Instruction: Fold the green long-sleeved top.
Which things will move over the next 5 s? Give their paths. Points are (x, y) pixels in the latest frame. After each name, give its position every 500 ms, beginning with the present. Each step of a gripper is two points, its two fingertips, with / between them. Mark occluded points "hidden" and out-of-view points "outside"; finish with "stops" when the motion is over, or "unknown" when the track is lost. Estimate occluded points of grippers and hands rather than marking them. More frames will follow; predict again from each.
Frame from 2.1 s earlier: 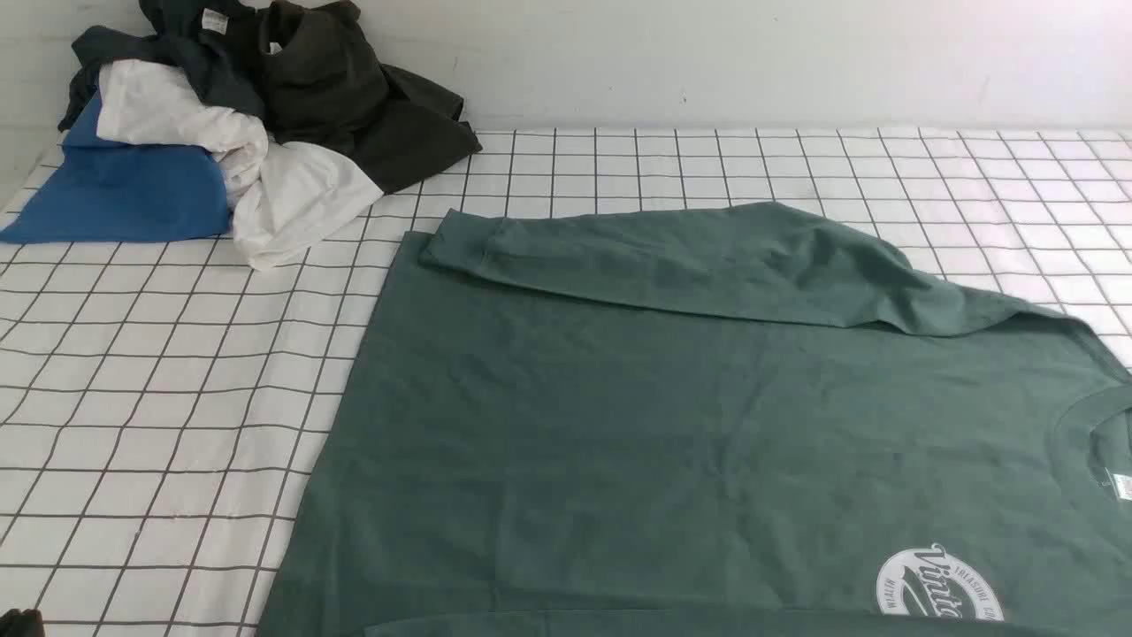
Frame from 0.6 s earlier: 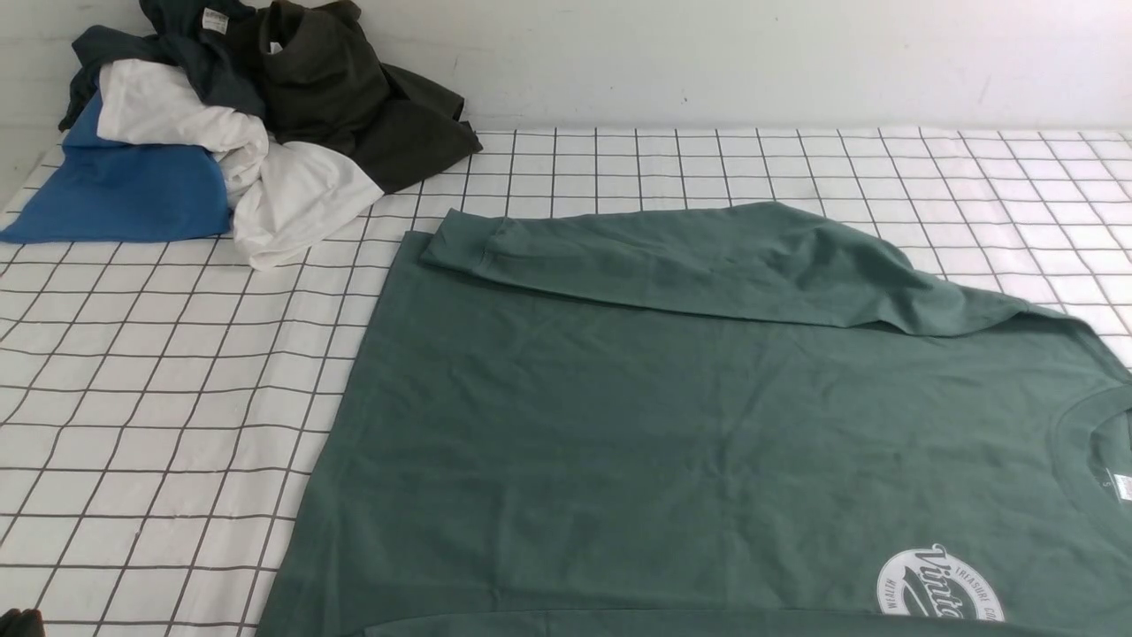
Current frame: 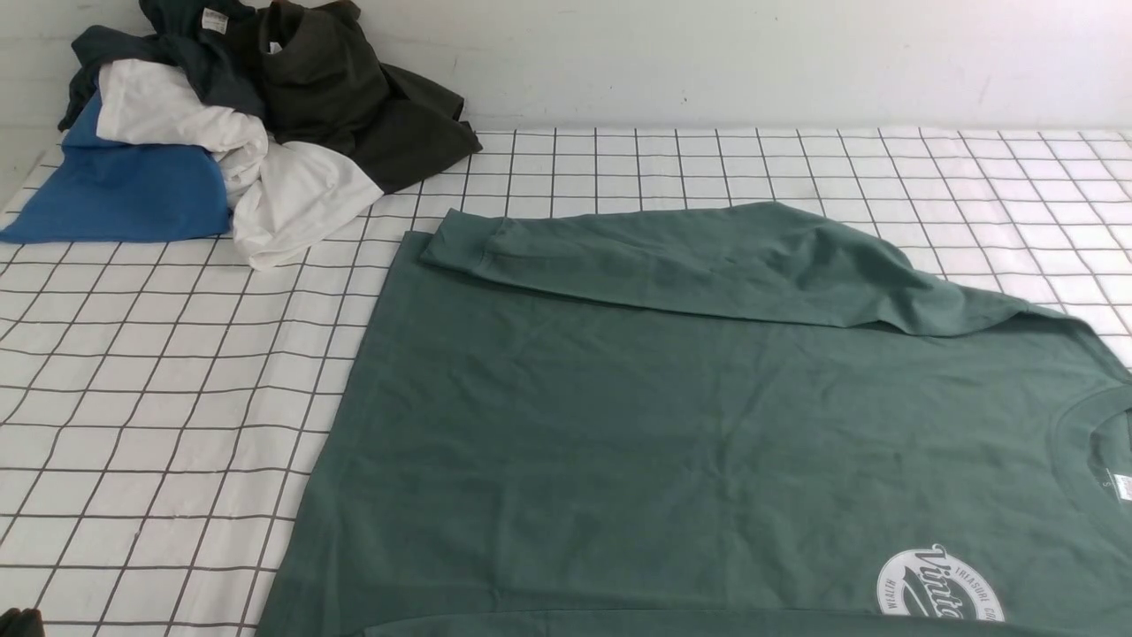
robot's left gripper: (29, 632)/(29, 632) (119, 600)/(119, 600) (1, 496)/(1, 496) (55, 500)/(55, 501) outside outside outside (317, 582)/(319, 583) (378, 313)/(379, 314) (396, 215)/(398, 216) (367, 299)/(400, 309)
robot's right gripper: outside outside outside outside outside outside outside (1050, 625)/(1050, 625) (1103, 583)/(1109, 580) (1107, 575)/outside (1086, 534)/(1115, 524)

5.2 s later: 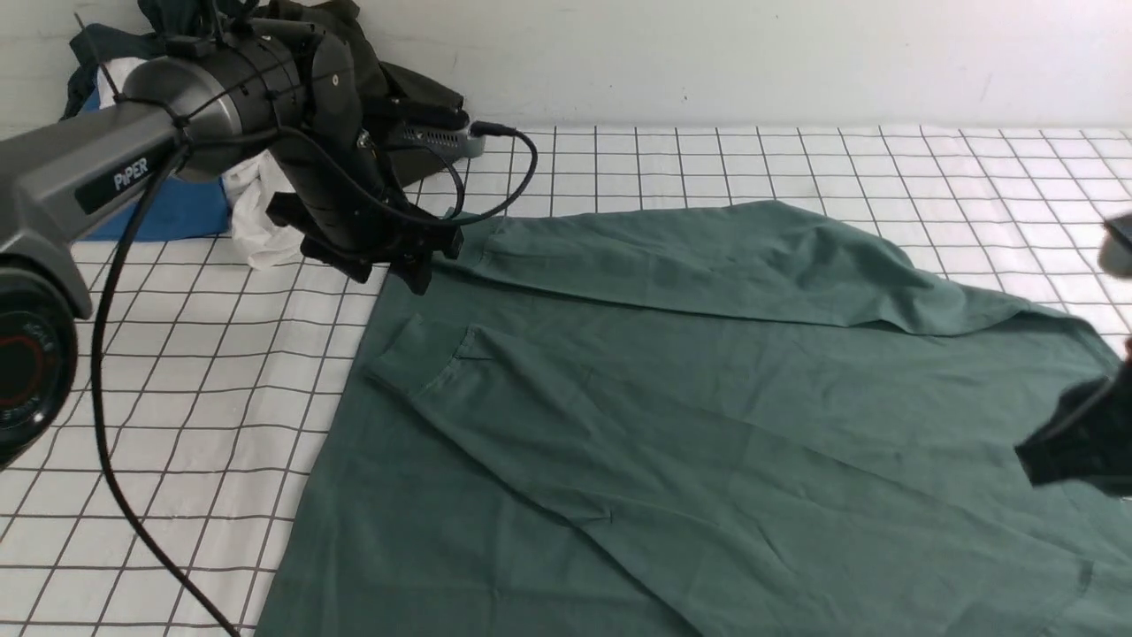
green long-sleeved top: (711, 442) (711, 442) (711, 442) (709, 441) (704, 442) (698, 456) (697, 458) (697, 458) (697, 458) (693, 460) (690, 467)
robot's left gripper: (373, 273)/(422, 283) (422, 231)/(468, 234) (441, 243)/(463, 244) (447, 186)/(449, 186) (418, 143)/(419, 143) (315, 407)/(325, 410) (313, 492)/(359, 549) outside outside outside outside
robot's right gripper: (1046, 463)/(1076, 453) (948, 359)/(975, 351) (939, 372)/(965, 364) (938, 375)/(964, 367) (1015, 357)/(1044, 347) (1071, 396)/(1100, 382) (981, 515)/(1005, 492) outside outside outside/(1019, 614) outside

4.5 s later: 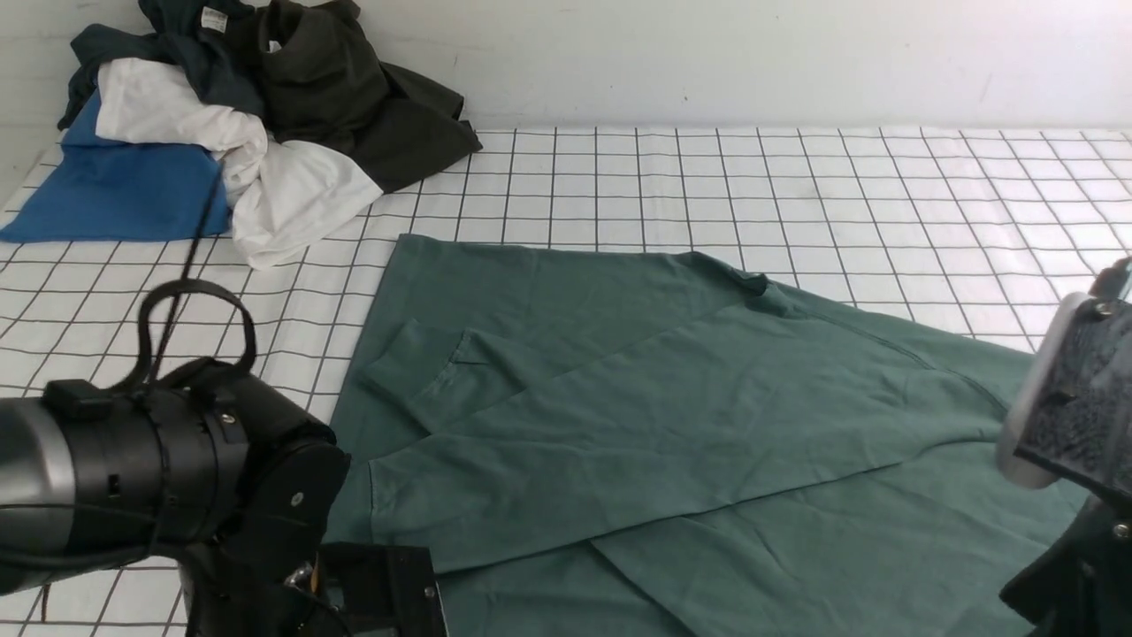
robot's right gripper: outside/(1019, 614) outside outside/(1032, 608) outside/(969, 606) outside/(1005, 593) outside/(1018, 589) outside/(1018, 589) outside/(1033, 580) outside outside outside

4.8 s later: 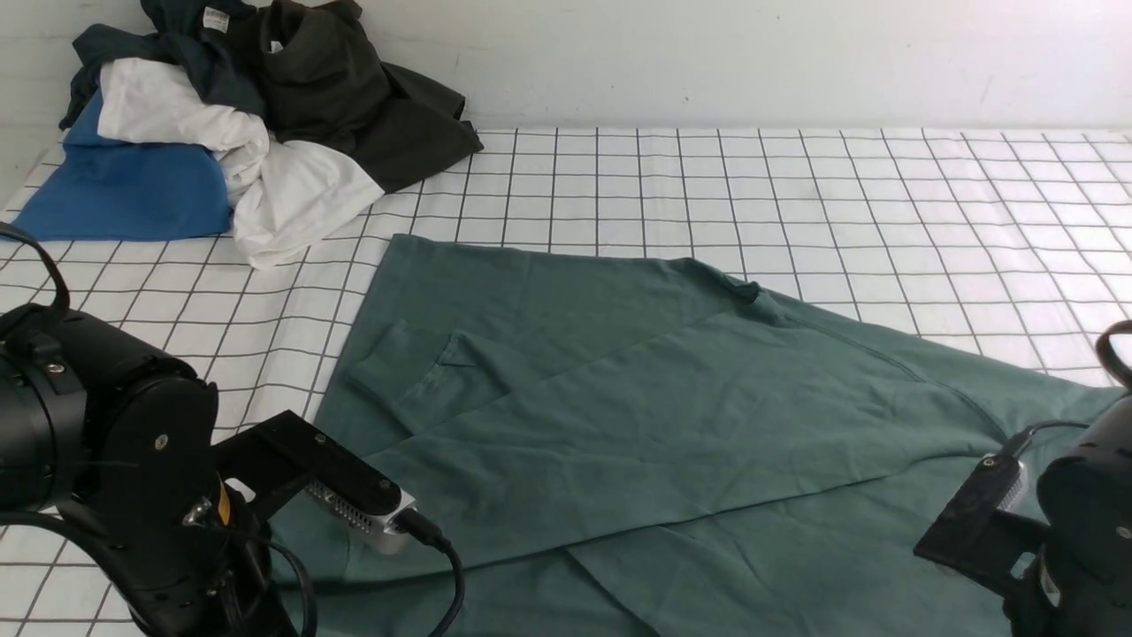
green long-sleeved top: (690, 467) (687, 425) (685, 382) (683, 340) (692, 315) (695, 329) (695, 334) (696, 332) stops
robot's left gripper: outside (244, 602)/(245, 603) (221, 283)/(223, 284) (292, 203)/(293, 204) (320, 209)/(321, 209) (338, 227)/(353, 233) (302, 200)/(355, 216) (350, 377)/(380, 385) (351, 370)/(376, 377) (338, 369)/(363, 378) (333, 368)/(358, 377)
robot's right gripper: outside (1117, 618)/(1118, 618) (1040, 363)/(1040, 363) (969, 257)/(970, 257) (967, 197)/(968, 197) (935, 199)/(939, 196) (1018, 189)/(1075, 172) outside (1062, 406)/(1119, 416) (1112, 343)/(1114, 343) outside

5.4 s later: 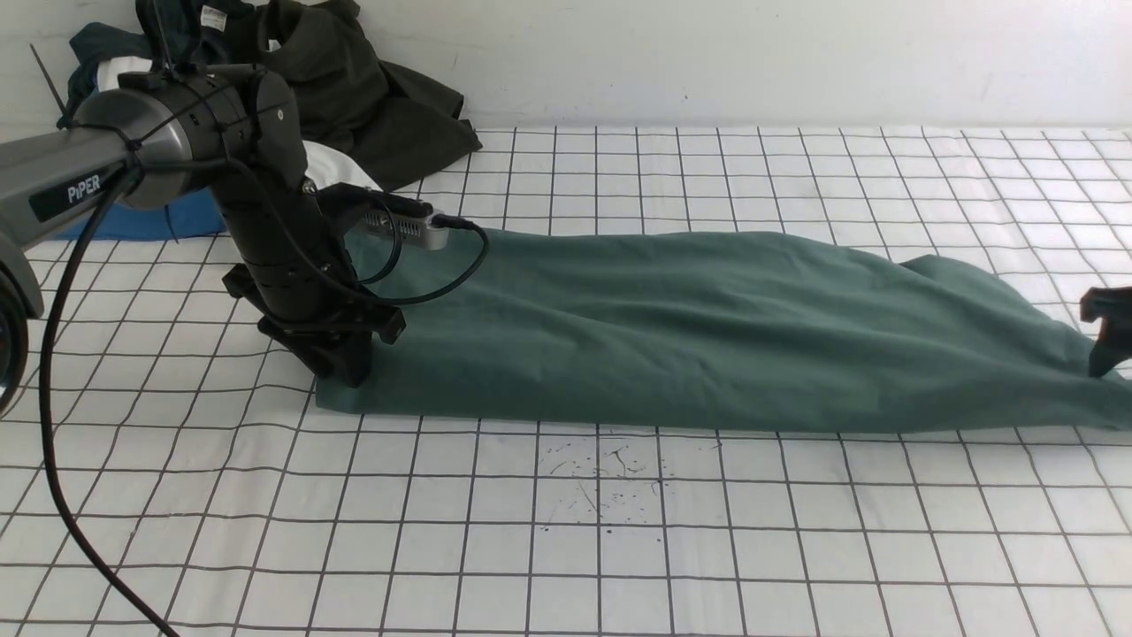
green long-sleeved top: (704, 331) (704, 331) (739, 328) (766, 327) (694, 341) (660, 347) (652, 348) stops
robot's left gripper: (333, 370)/(357, 379) (333, 370)/(358, 379) (315, 247)/(343, 256) (317, 228)/(346, 238) (297, 187)/(327, 198) (384, 196)/(413, 208) (543, 348)/(565, 363) (512, 381)/(535, 396) (329, 137)/(364, 162) (71, 523)/(114, 552) outside
robot's right gripper: (1106, 370)/outside (1076, 398)/(1123, 407) outside (877, 82)/(888, 80) (503, 247)/(512, 245) (548, 138)/(599, 120) (797, 195)/(799, 194) (786, 332)/(786, 332) (934, 17)/(934, 17) outside outside

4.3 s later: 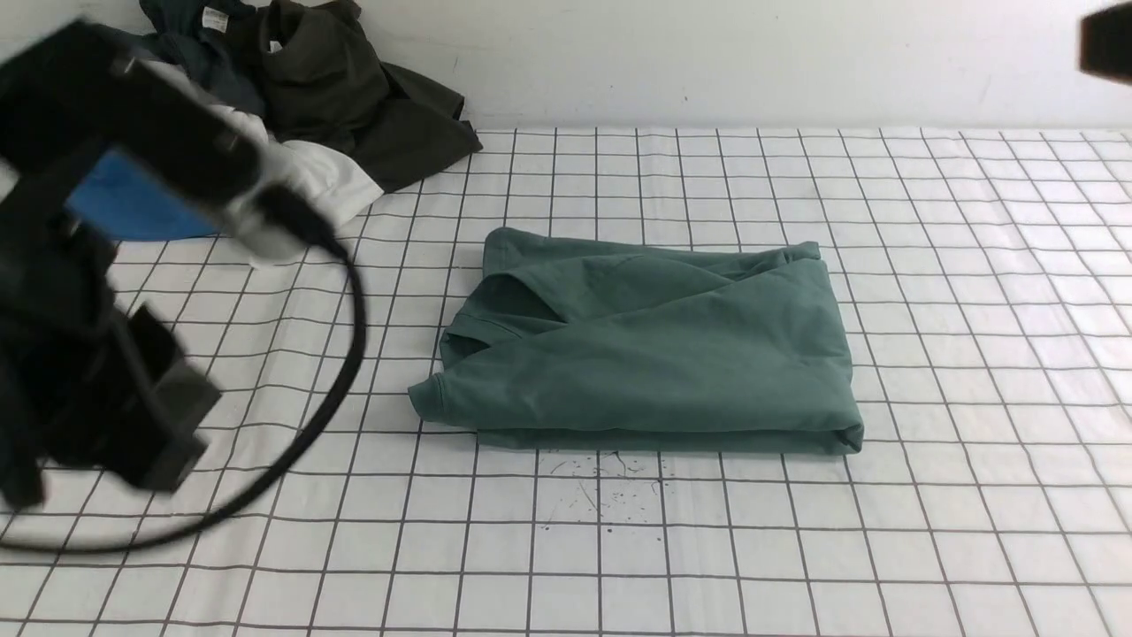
robot's left gripper: (159, 358)/(198, 389) outside outside outside outside outside outside outside outside outside outside
robot's right gripper: (1096, 41)/(1096, 41) outside outside outside outside outside outside outside stops

